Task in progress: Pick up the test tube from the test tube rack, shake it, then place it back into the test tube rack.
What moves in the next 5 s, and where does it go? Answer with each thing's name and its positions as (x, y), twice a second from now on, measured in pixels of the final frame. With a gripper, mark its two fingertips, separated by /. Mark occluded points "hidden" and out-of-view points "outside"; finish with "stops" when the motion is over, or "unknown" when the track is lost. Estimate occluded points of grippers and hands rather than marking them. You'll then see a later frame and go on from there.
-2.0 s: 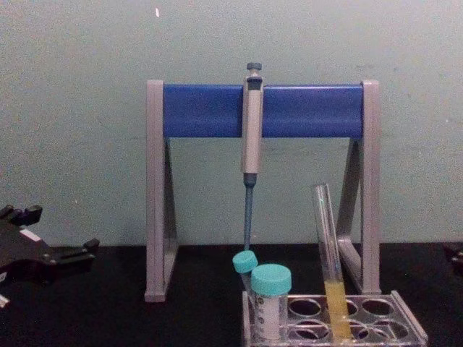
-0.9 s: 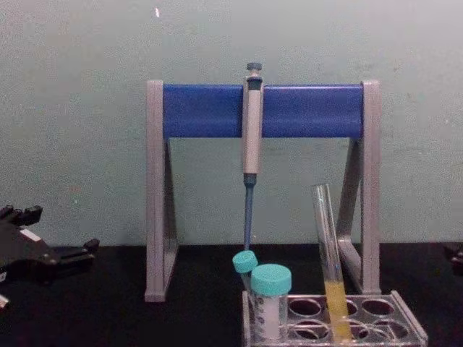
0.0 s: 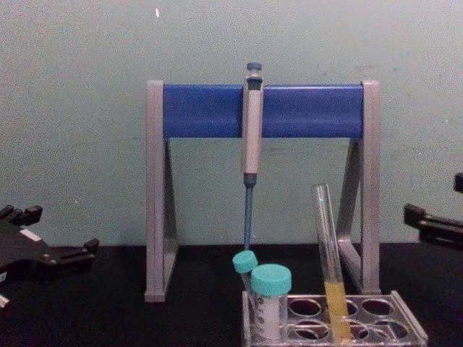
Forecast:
glass test tube with yellow liquid: (332, 267) (332, 267) (332, 267) (332, 267) (332, 267) (332, 267) (332, 266) (334, 262) (337, 245) (341, 227) (357, 189)
robot's right gripper: (407, 211)/(457, 179) (351, 217)/(395, 184) (311, 223)/(353, 194) (300, 234)/(341, 207) (300, 236)/(341, 210) (301, 234)/(339, 211) (310, 228)/(331, 215) (318, 225)/(327, 218) (318, 225)/(327, 219) (321, 200)/(330, 194) (355, 131)/(365, 128)

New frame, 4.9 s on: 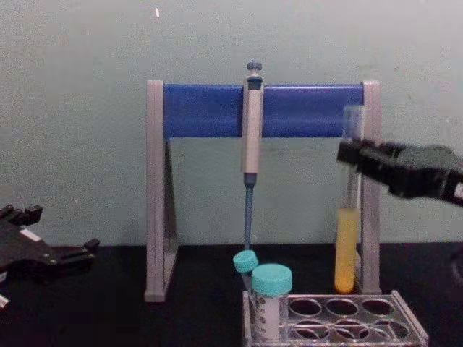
glass test tube with yellow liquid: (349, 199) (384, 159) (378, 161) (343, 176) (402, 195) (403, 176) (353, 166) (351, 176) (392, 182) (364, 169) (342, 163)
robot's right gripper: (343, 150)/(353, 146) (391, 109)/(402, 107) (376, 110)/(387, 106) (339, 124)/(348, 120) (387, 143)/(396, 138) (394, 128)/(405, 123) (348, 115)/(358, 111) (341, 119)/(349, 115) (388, 133)/(397, 127) (372, 115)/(383, 110) (338, 107)/(347, 104)

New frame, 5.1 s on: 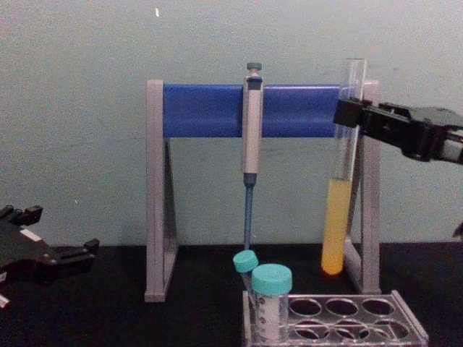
glass test tube with yellow liquid: (342, 166) (384, 174) (384, 166) (352, 153) (365, 167) (362, 177) (353, 198) (348, 219) (343, 240) (337, 254) (332, 263)
robot's right gripper: (339, 108)/(347, 105) (386, 122)/(394, 117) (382, 106)/(392, 101) (349, 97)/(358, 94) (358, 115)/(366, 112) (360, 121)/(368, 116) (348, 149)/(356, 143) (341, 170)/(349, 164) (334, 191)/(342, 185) (327, 207)/(335, 201) (320, 220)/(328, 213)

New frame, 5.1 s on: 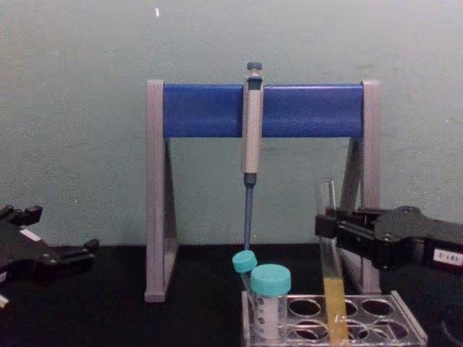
robot's right gripper: (320, 222)/(328, 215) (318, 228)/(326, 221) (318, 229)/(326, 222) (315, 230)/(327, 221) (307, 236)/(333, 215) (306, 234)/(339, 207) (373, 191)/(418, 166) (412, 252)/(462, 231) stops

